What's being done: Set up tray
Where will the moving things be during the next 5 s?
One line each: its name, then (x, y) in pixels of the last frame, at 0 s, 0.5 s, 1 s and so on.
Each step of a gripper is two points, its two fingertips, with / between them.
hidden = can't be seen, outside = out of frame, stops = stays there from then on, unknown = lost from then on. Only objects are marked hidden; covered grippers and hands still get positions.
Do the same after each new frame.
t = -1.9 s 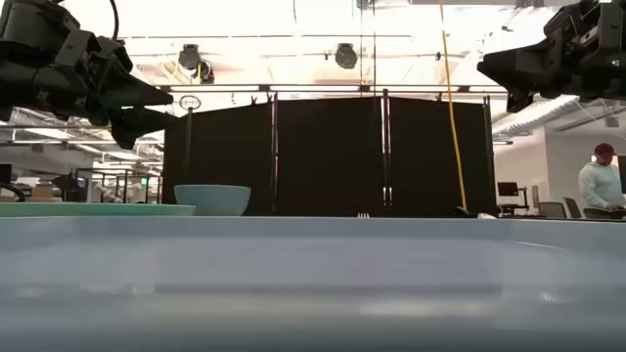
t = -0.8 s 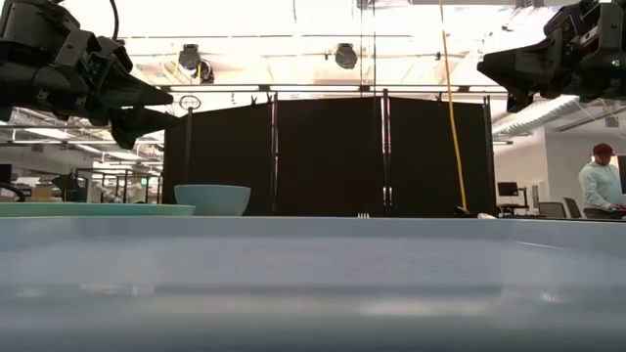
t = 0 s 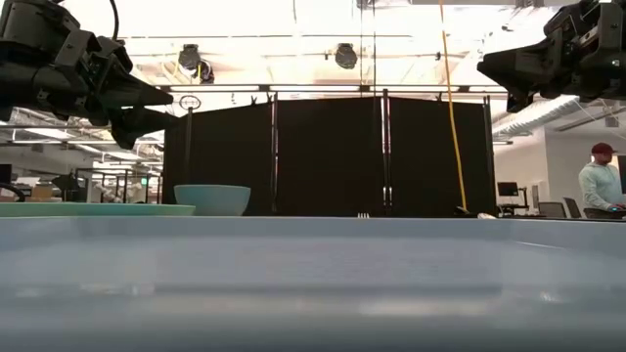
pink cup: hidden hidden hidden hidden hidden hidden hidden hidden hidden (88, 76) (108, 163)
robot's left gripper: (182, 109)/(175, 89) (183, 110)/(177, 91) (184, 95)/(186, 76) (84, 54)/(80, 14) outside outside outside outside outside (94, 48)/(94, 48) (125, 127)/(125, 127)
robot's right gripper: (485, 66)/(480, 72) (485, 66)/(480, 72) (485, 65)/(480, 70) (486, 57)/(481, 63) stops

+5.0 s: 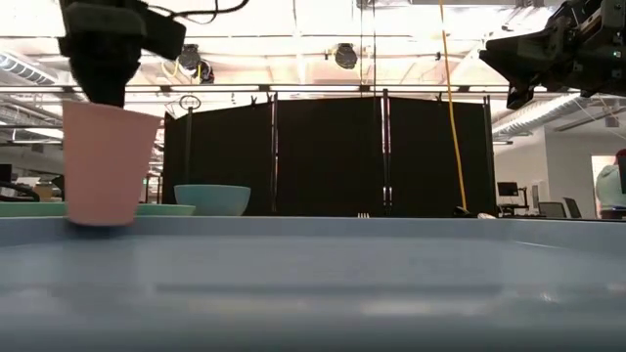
pink cup: (108, 163) (113, 171) (112, 176) (112, 178) (112, 178) (112, 178) (112, 178) (112, 178) (112, 178) (112, 178) hidden
green plate: (86, 212) (86, 212) (86, 212) (86, 212) (86, 212) (88, 210) (90, 208) (88, 197) (132, 114) (156, 68) (150, 76)
robot's left gripper: (125, 127)/(125, 127) (128, 146)/(129, 146) (118, 138)/(119, 135) (87, 113)/(88, 115) (18, 163)/(5, 168) (10, 200)/outside (7, 227)/outside (20, 192)/(19, 192) (85, 91)/(85, 91) outside outside

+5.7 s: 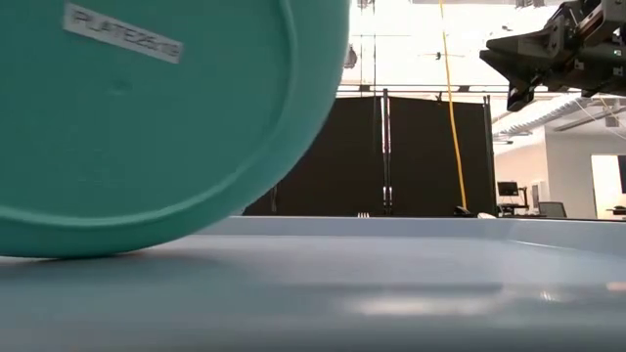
green plate: (142, 88) (147, 100) (152, 112) (156, 117) (161, 213) (171, 223) (169, 219) (166, 216) stops
robot's left gripper: outside outside outside outside outside outside outside (225, 36)/(228, 29) (218, 99)/(221, 93) (179, 165)/(187, 162) (173, 179)/(183, 175)
robot's right gripper: (486, 52)/(481, 60) (487, 52)/(481, 60) (487, 52)/(481, 60) (487, 52)/(481, 60) (487, 52)/(481, 60) (487, 53)/(481, 60) (487, 53)/(481, 60) (493, 32)/(487, 39) (480, 57)/(478, 62) (474, 71)/(473, 75) (474, 72)/(473, 76)

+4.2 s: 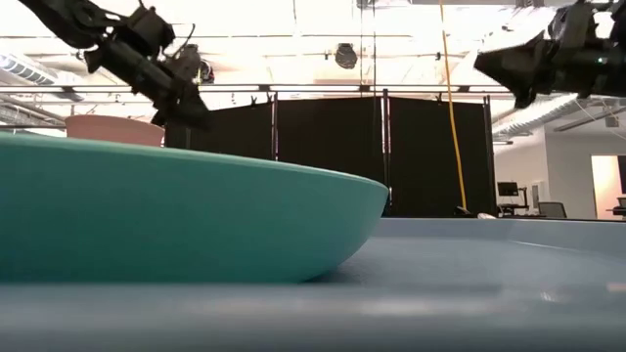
blue bowl: hidden hidden hidden hidden (236, 99) hidden (109, 73) (115, 97) (120, 106) stops
robot's left gripper: (211, 121)/(216, 115) (177, 166)/(186, 162) (173, 185)/(183, 182) (191, 178)/(191, 177) (199, 38)/(199, 37) (157, 15)/(157, 14) (134, 99)/(134, 99) (133, 134)/(133, 134) (174, 100)/(172, 85) (219, 11)/outside (181, 76)/(179, 67)
robot's right gripper: (476, 62)/(475, 67) (474, 72)/(473, 76) (474, 72)/(473, 76) (474, 72)/(473, 76) (474, 72)/(473, 76) (474, 71)/(473, 75) (474, 71)/(473, 75) (474, 71)/(473, 75) (475, 63)/(474, 69) (482, 41)/(479, 50) (502, 9)/(494, 19)

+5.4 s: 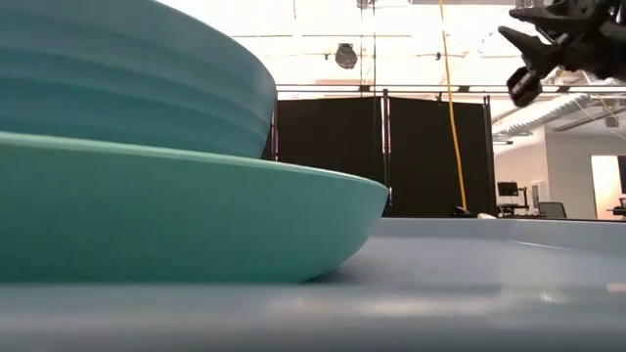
yellow folded napkin: hidden hidden hidden hidden hidden hidden hidden (558, 221) (546, 205) (569, 114) hidden
robot's right gripper: outside/(506, 13) (575, 122)/(577, 129) (588, 154)/(588, 154) outside (591, 223)/(591, 223) (590, 198)/(592, 200) (588, 223)/(601, 227) (558, 219)/(569, 225) (534, 193)/(534, 194) (570, 4)/(570, 4) outside

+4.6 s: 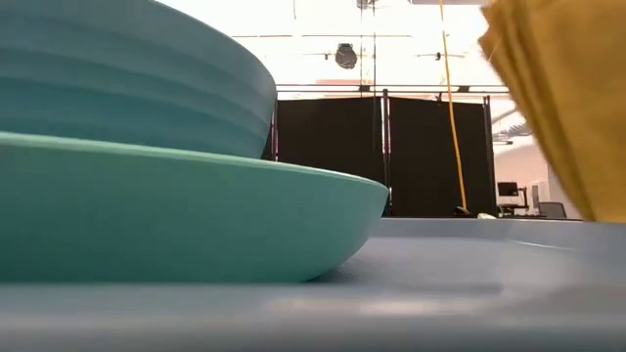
yellow folded napkin: (575, 93) hidden hidden (488, 187) (511, 175) (538, 103) hidden (541, 148) (521, 220) (513, 229) (511, 245)
robot's right gripper: outside outside outside (460, 120)/(460, 120) (504, 70)/(504, 70) outside outside (558, 62)/(558, 62) (510, 167)/(510, 167) (506, 181)/(507, 193) (494, 186)/(501, 209)

